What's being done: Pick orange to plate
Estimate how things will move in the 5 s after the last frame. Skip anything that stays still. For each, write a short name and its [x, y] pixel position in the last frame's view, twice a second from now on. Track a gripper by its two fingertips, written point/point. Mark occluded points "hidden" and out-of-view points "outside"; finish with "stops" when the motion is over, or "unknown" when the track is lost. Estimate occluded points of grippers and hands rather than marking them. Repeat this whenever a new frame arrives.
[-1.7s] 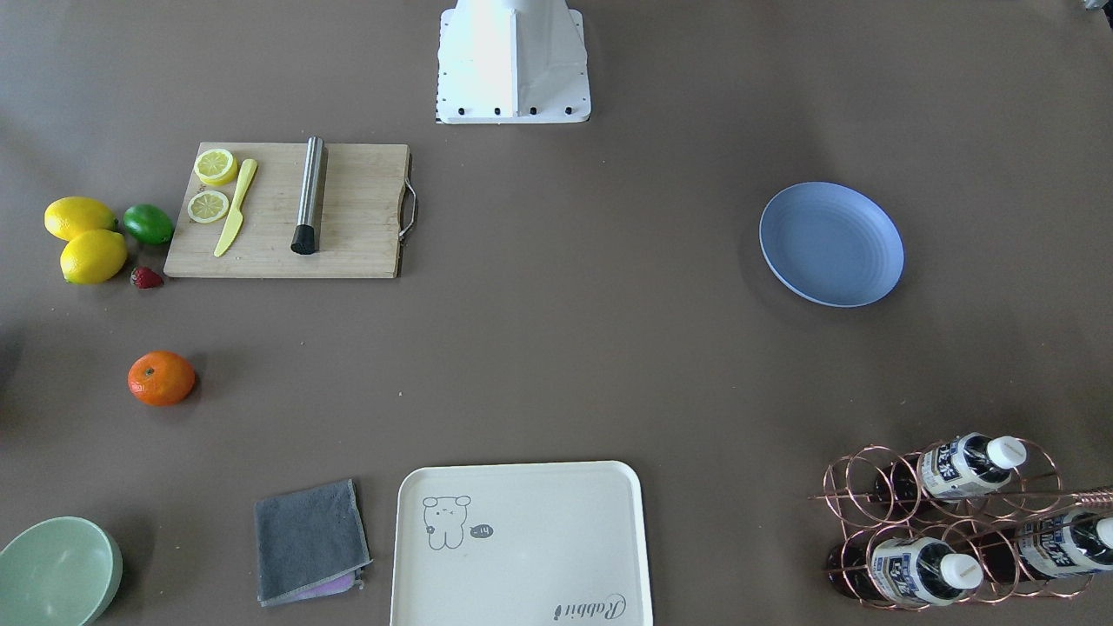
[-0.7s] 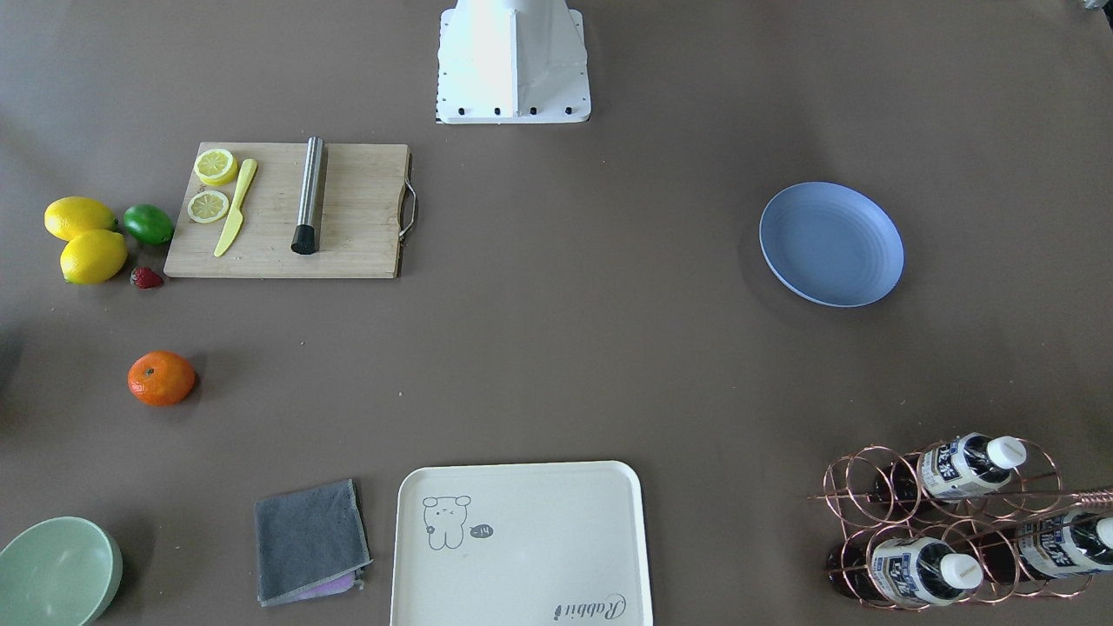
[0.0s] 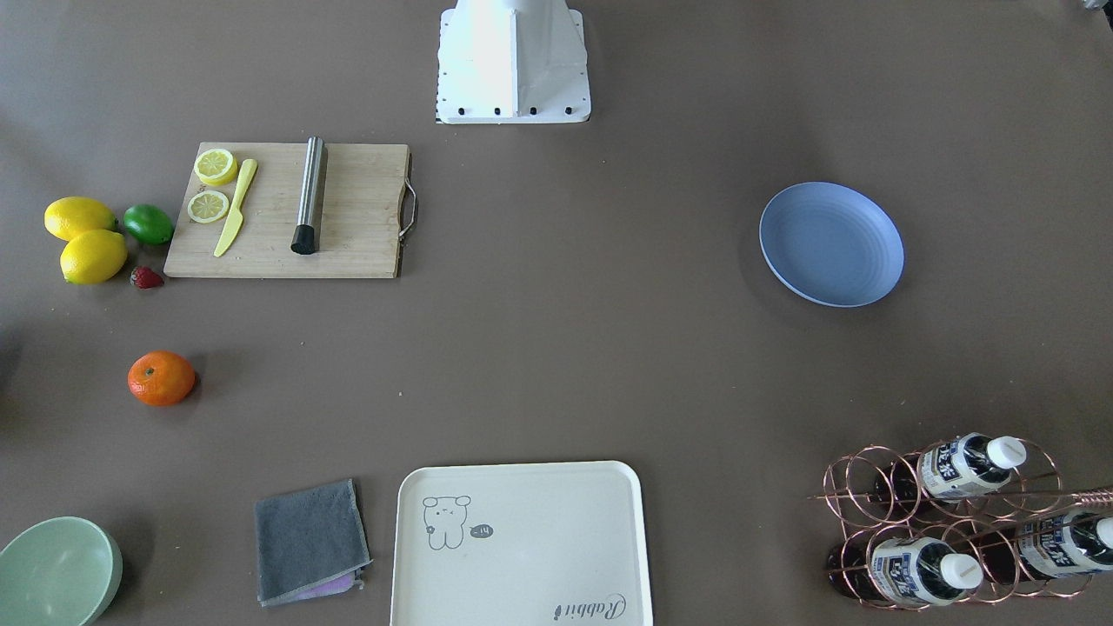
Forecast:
blue plate: [831, 243] [831, 243] [831, 243] [831, 243] [831, 243] [831, 243] [831, 243] [816, 245] [795, 246] [723, 268] [608, 304]
robot's left gripper: outside outside outside [1082, 254]/[1026, 237] [947, 262]/[903, 250] [916, 266]/[876, 254] [900, 267]/[878, 261] [888, 266]/[871, 260] [868, 257]/[866, 256] [803, 279]/[801, 279] [661, 311]/[659, 311]

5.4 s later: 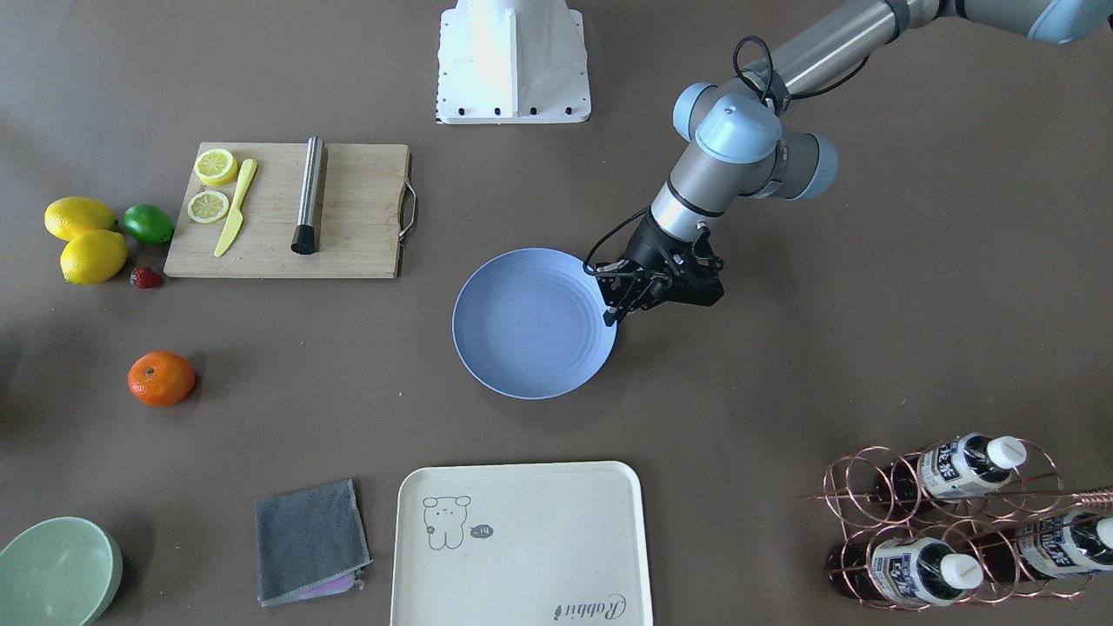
blue plate: [534, 323] [519, 322] [508, 322] stops
orange: [162, 377] [162, 377] [162, 377] [162, 377] [162, 377] [162, 377] [162, 377] [162, 377] [166, 377] [177, 374] [189, 372]
robot's left gripper: [603, 325]/[601, 325] [585, 321]/[572, 319] [687, 320]/[634, 313] [951, 298]/[890, 287] outside/[1111, 228] outside stops
robot's right gripper: outside outside [24, 296]/outside [106, 323]/[26, 334] [138, 332]/[62, 342] [161, 351]/[87, 360] [178, 368]/[105, 376] [188, 372]/[117, 379] [198, 381]/[130, 388] [196, 381]/[139, 388] [219, 375]/[162, 382]

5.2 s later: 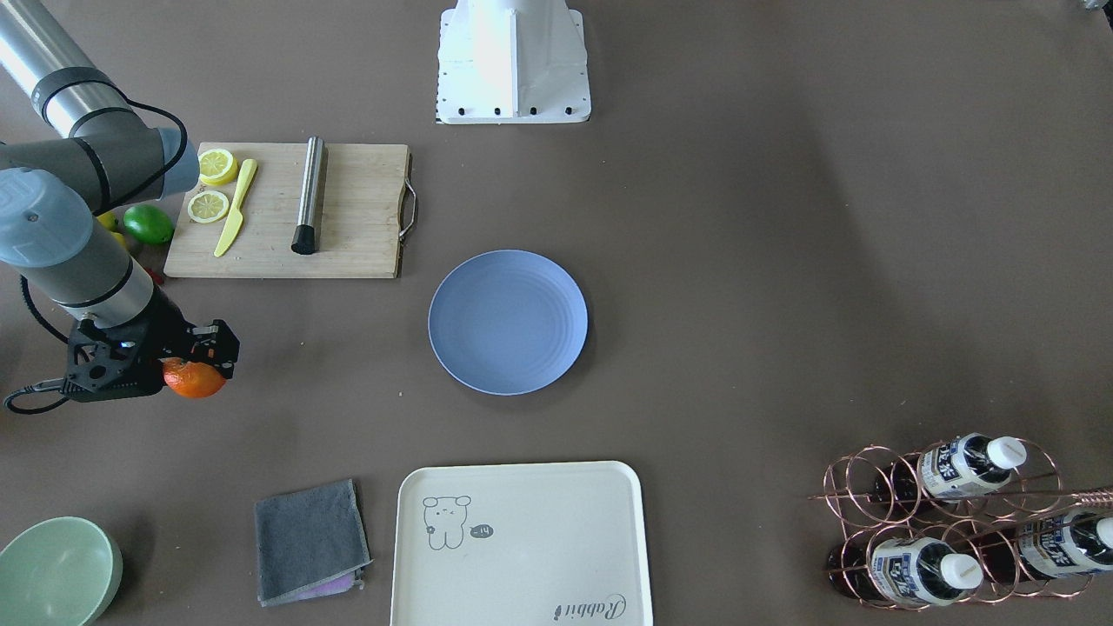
orange: [195, 370] [333, 343] [472, 315] [510, 310] stops
robot's right gripper: [261, 369]/[204, 374] [437, 340]/[384, 332] [527, 322]/[479, 310] [536, 315]/[488, 304] [542, 318]/[480, 306] [497, 341]/[428, 332] [229, 358]/[150, 357] outside outside outside outside

